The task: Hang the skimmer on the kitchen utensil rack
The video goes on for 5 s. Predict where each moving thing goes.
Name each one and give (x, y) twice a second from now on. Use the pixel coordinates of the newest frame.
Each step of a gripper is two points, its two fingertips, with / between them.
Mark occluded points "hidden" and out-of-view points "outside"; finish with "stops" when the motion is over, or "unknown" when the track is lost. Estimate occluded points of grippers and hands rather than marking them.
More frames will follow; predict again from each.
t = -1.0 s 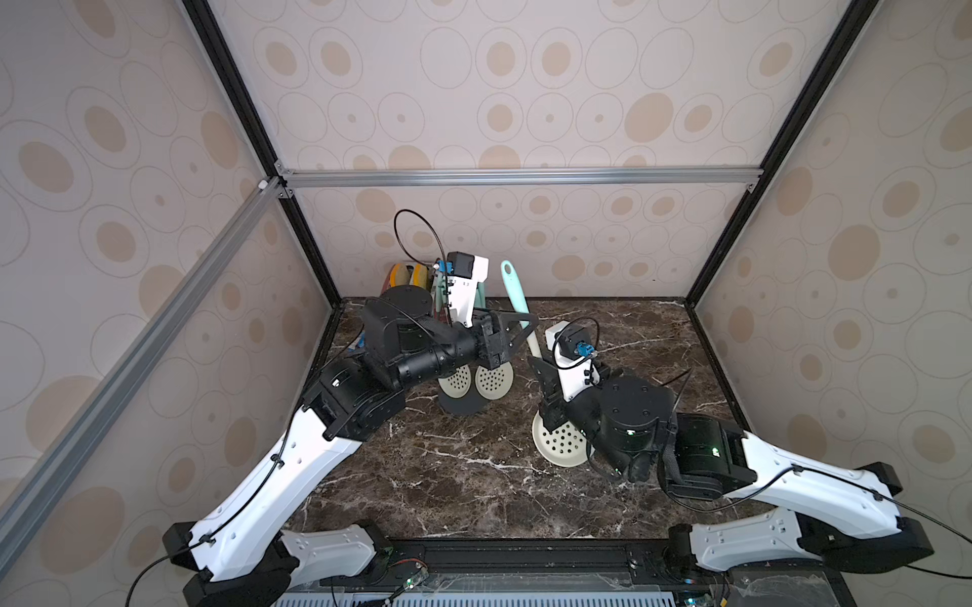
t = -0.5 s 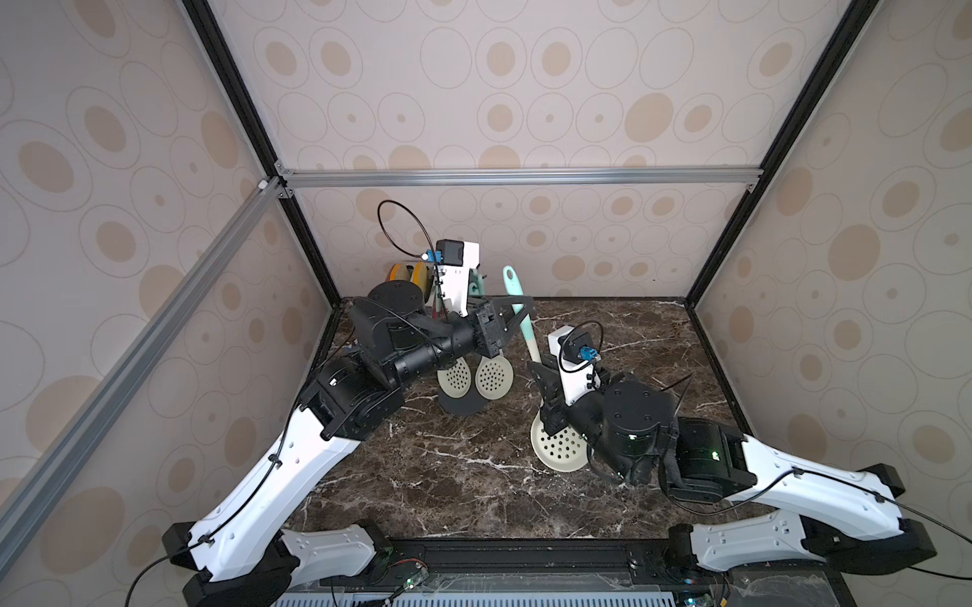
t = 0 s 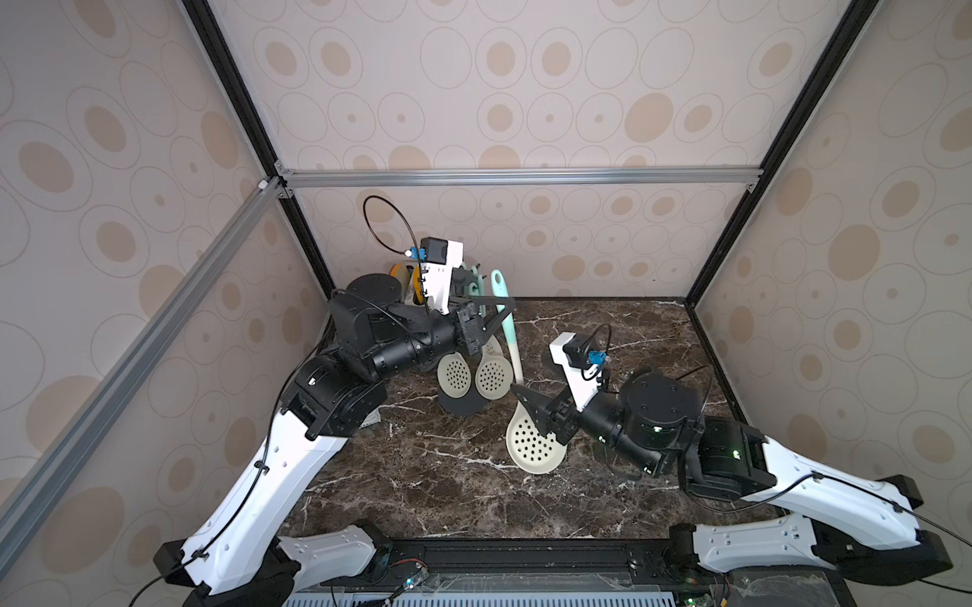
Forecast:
cream skimmer with mint handle: (524, 399) (507, 420) (511, 419) (514, 420) (517, 423) (509, 415) (492, 402) (486, 398) (482, 398) (477, 393) (472, 369)
robot's left gripper: (509, 304)/(512, 304) (506, 320)/(508, 321) (507, 318)/(508, 319) (506, 315)/(508, 317) (486, 314)/(501, 321) (385, 350)/(430, 355) (404, 359)/(438, 355) (411, 356)/(444, 353) stops
robot's right gripper: (514, 384)/(541, 361) (515, 371)/(519, 351) (505, 352)/(501, 345) (502, 354)/(499, 350) (502, 358)/(502, 357) (479, 360)/(479, 359) (472, 341)/(473, 341) (468, 336)/(468, 336) (468, 337)/(469, 337) (467, 336)/(468, 336) (468, 339)/(474, 341)

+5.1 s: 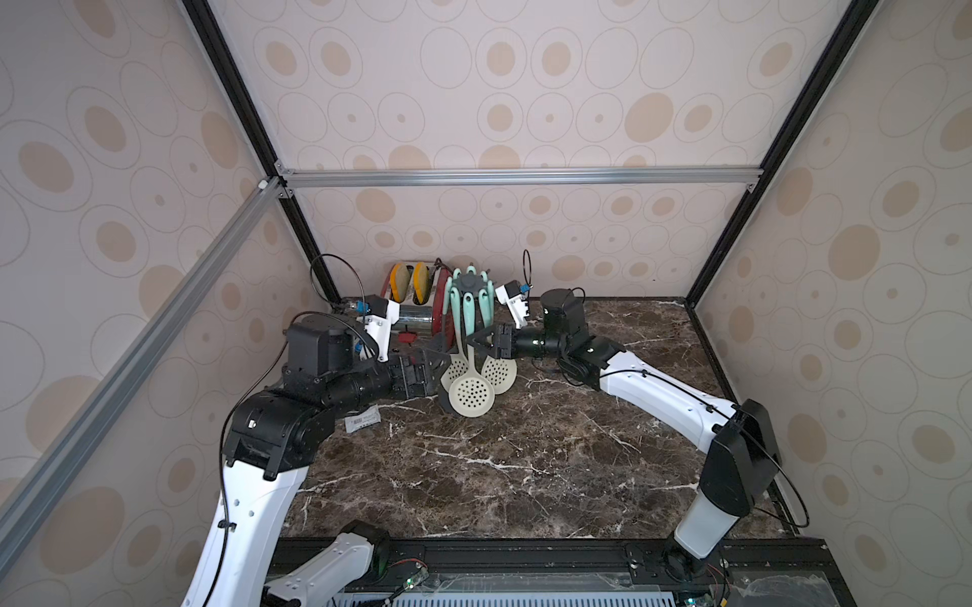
robot's left gripper: (413, 362)/(449, 359) (398, 360)/(439, 358) (369, 353)/(417, 359) (362, 359)/(406, 359) (360, 391)/(399, 388) (364, 388)/(400, 384) (363, 378)/(400, 373) stops
robot's right gripper: (468, 340)/(475, 342) (491, 338)/(505, 332) (596, 341)/(640, 328) (652, 360)/(696, 360) (646, 372)/(686, 375) (642, 379)/(680, 382) (640, 379)/(677, 382) (639, 379)/(676, 381) (638, 374)/(675, 375) (632, 380)/(668, 379) (632, 380)/(668, 379)

